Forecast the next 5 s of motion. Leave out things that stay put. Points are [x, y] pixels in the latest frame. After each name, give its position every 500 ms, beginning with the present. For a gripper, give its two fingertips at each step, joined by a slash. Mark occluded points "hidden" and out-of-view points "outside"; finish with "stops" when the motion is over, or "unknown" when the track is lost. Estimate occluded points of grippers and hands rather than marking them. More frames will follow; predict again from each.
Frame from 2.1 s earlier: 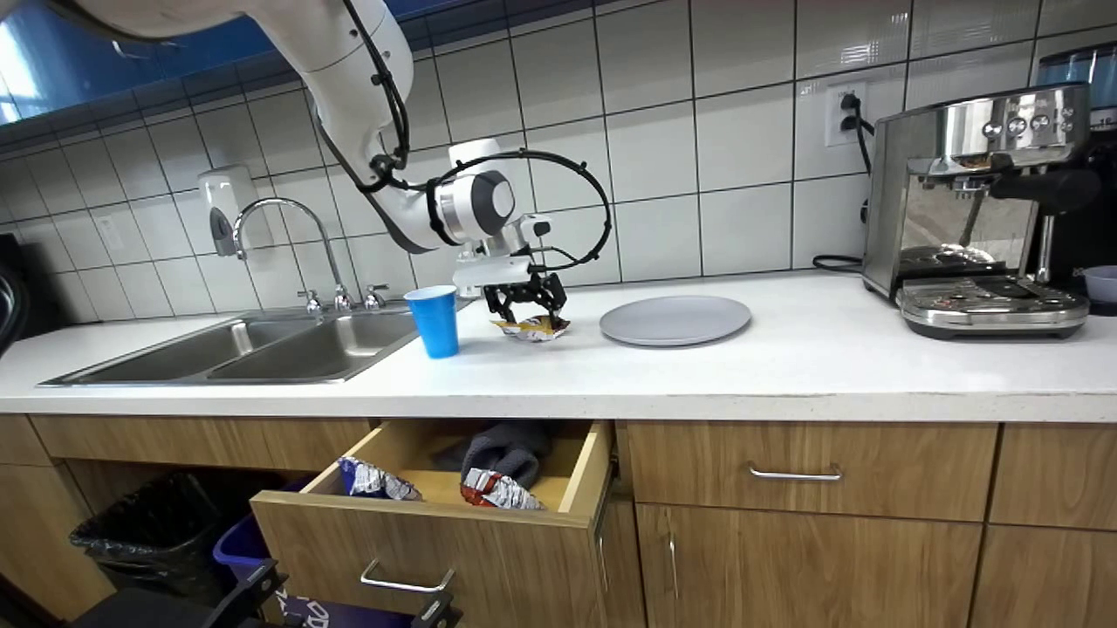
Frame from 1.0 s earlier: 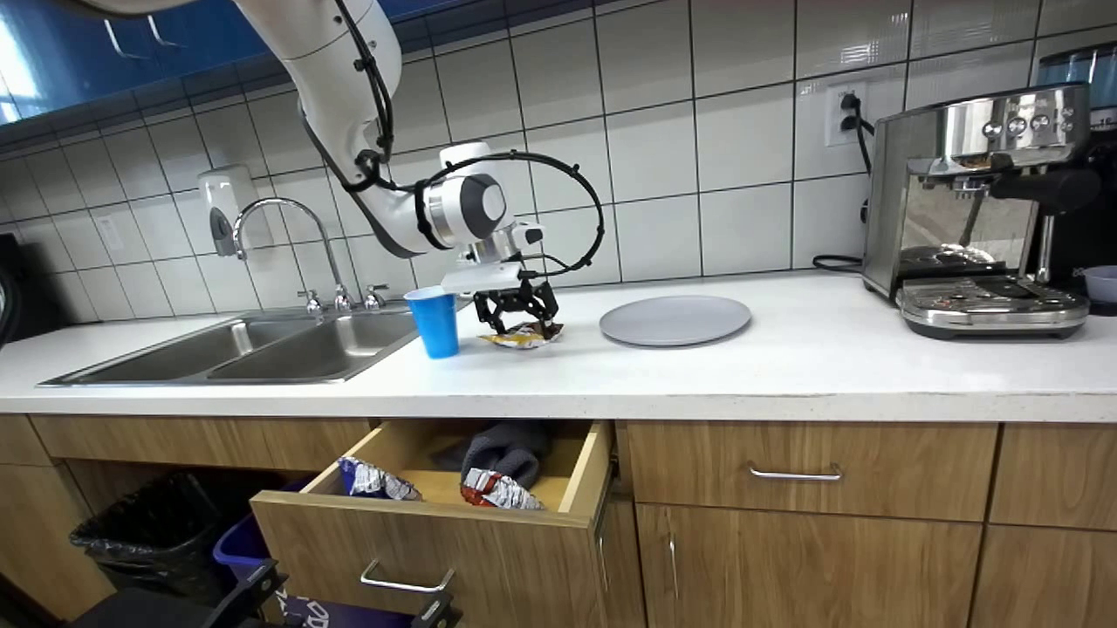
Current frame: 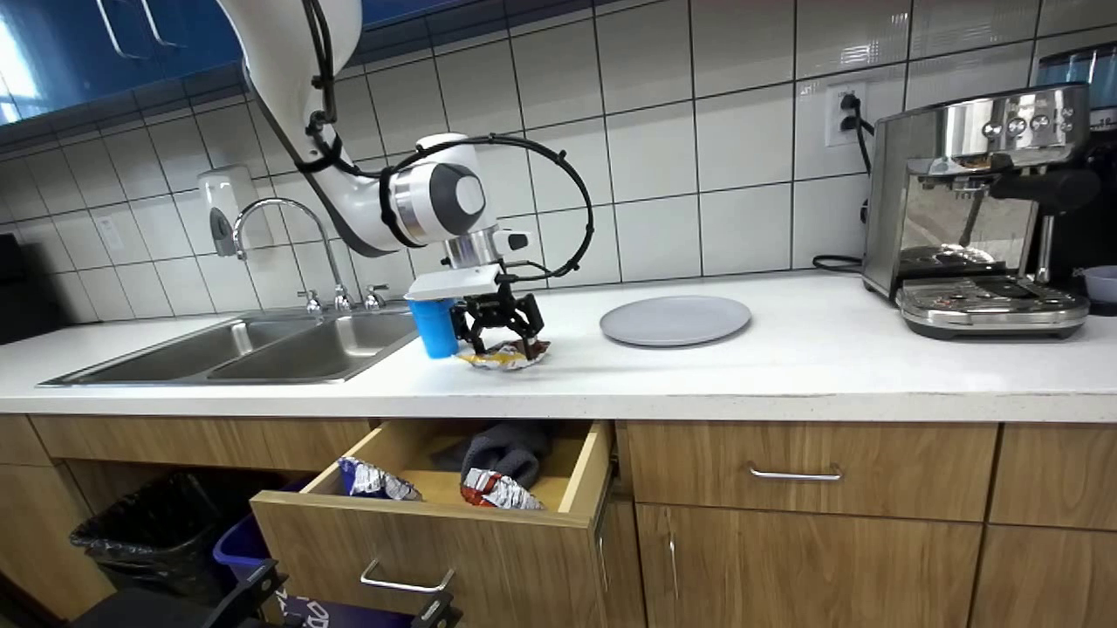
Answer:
yellow and brown snack bag: [504, 356] [481, 368] [459, 380] [459, 414] [462, 451] [464, 471] stops
gripper: [531, 358]/[485, 362] [510, 371]/[460, 376] [487, 384]/[434, 390] [471, 394]/[415, 399] [459, 390]/[402, 395] [456, 388]/[398, 393] [456, 388]/[398, 393] [456, 388]/[398, 393] [459, 385]/[401, 393] [468, 367]/[407, 377] [477, 356]/[410, 368]

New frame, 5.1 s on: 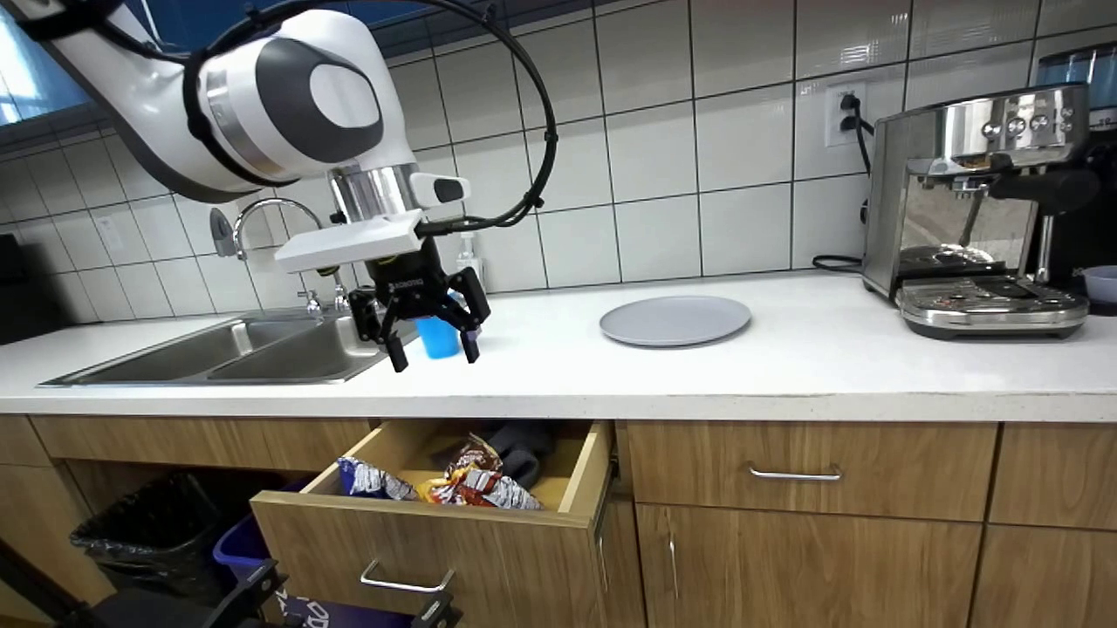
yellow and brown snack bag: [464, 471] [464, 471] [464, 471] [464, 471] [464, 471] [464, 471] [464, 471] [468, 468] [472, 464] [476, 460] [480, 455]
wooden drawer with metal handle: [440, 532] [440, 532] [440, 532] [440, 532] [440, 532] [440, 532] [440, 532] [443, 529] [446, 526] [450, 520] [454, 515]
gripper: [473, 359]/[405, 370] [462, 363]/[391, 373] [446, 394]/[369, 400] [434, 417]/[354, 421] [436, 459]/[352, 463] [442, 514]/[354, 518] [467, 549]/[381, 560] [472, 565]/[391, 575] [482, 556]/[405, 565] [495, 545]/[421, 552] [501, 526]/[432, 528]

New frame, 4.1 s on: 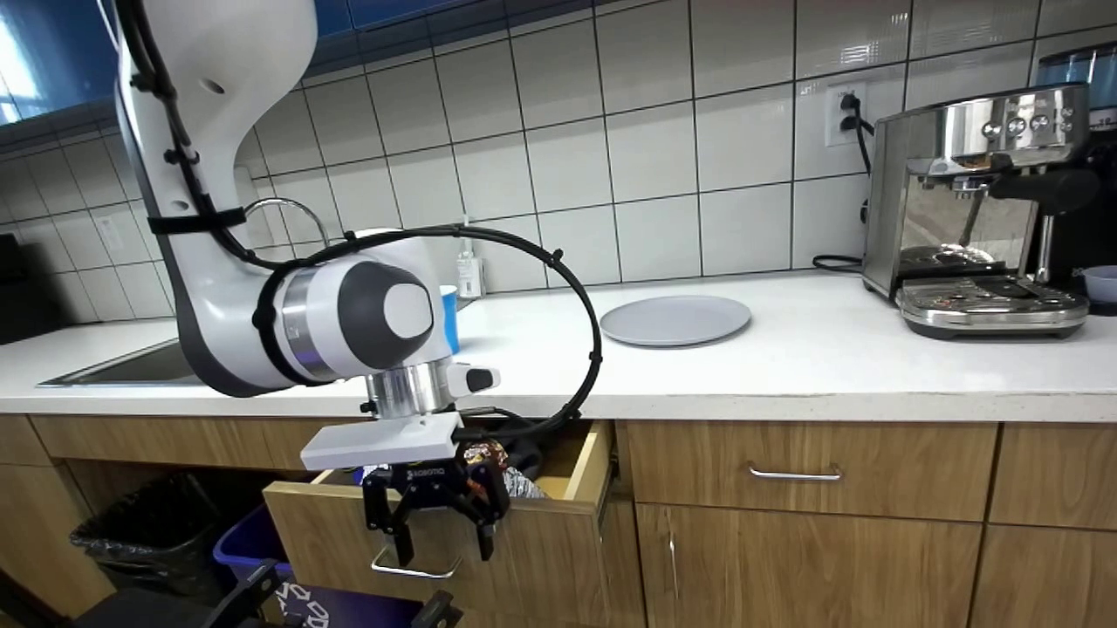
wooden drawer with metal handle: [447, 525] [451, 519] [454, 514] [458, 509] [461, 505] [469, 495] [476, 486] [483, 478] [488, 472] stops
gripper: [484, 555]/[407, 563] [496, 543]/[422, 550] [501, 524]/[433, 526] [500, 514]/[435, 515] [505, 509]/[440, 510] [525, 482]/[462, 486] [533, 467]/[473, 472] [543, 454]/[485, 460] [551, 442]/[494, 448] [553, 437]/[498, 444] [559, 433]/[502, 439]

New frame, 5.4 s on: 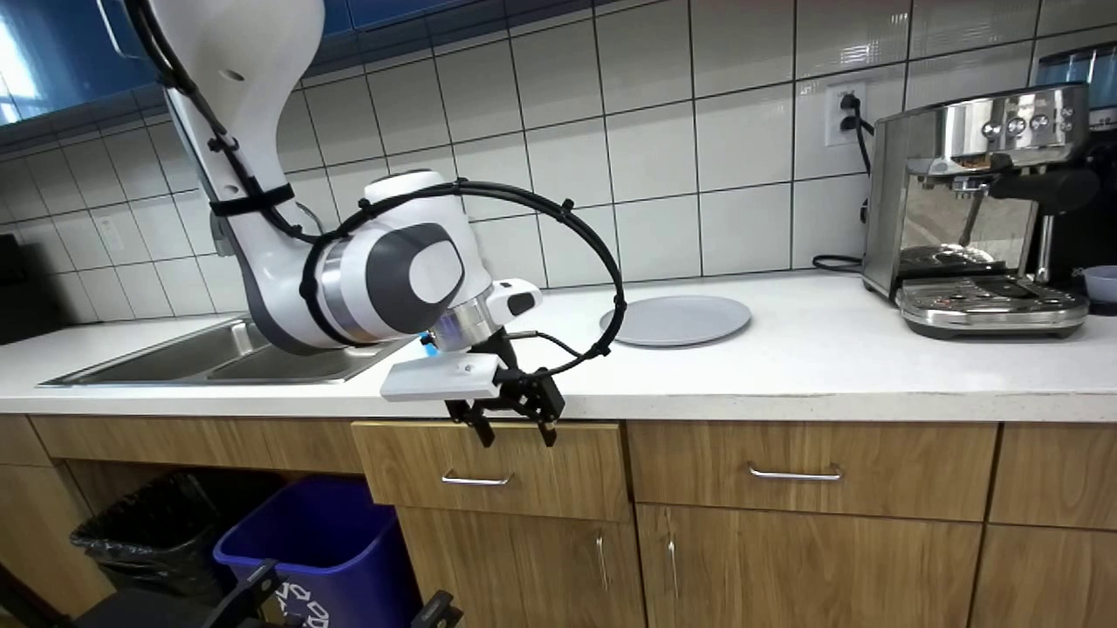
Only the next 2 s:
gripper: [549, 441]/[491, 444] [535, 446]/[473, 449] [519, 413]/[454, 419] [497, 375]/[432, 382] [490, 356]/[425, 362]

